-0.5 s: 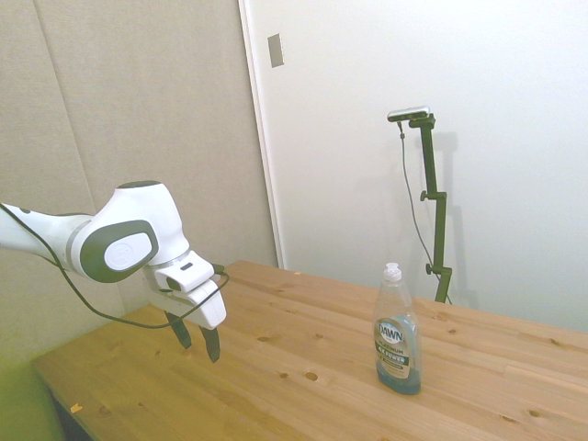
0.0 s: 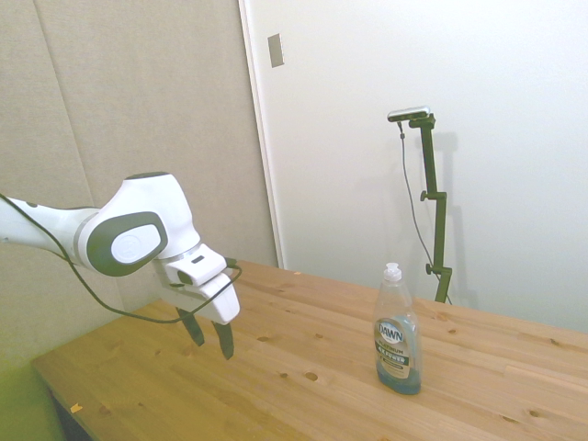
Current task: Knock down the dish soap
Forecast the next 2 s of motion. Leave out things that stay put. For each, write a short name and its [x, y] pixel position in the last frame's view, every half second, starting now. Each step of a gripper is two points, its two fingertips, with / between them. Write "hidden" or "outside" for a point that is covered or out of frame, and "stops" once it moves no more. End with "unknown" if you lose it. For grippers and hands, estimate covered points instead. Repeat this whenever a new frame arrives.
Dawn dish soap bottle: [397, 338] [397, 338] [397, 338] [400, 336] [437, 334]
robot gripper: [200, 345]/[228, 358] [269, 344]/[292, 354] [338, 356]/[347, 359] [382, 329]/[386, 330] [423, 327]/[426, 328]

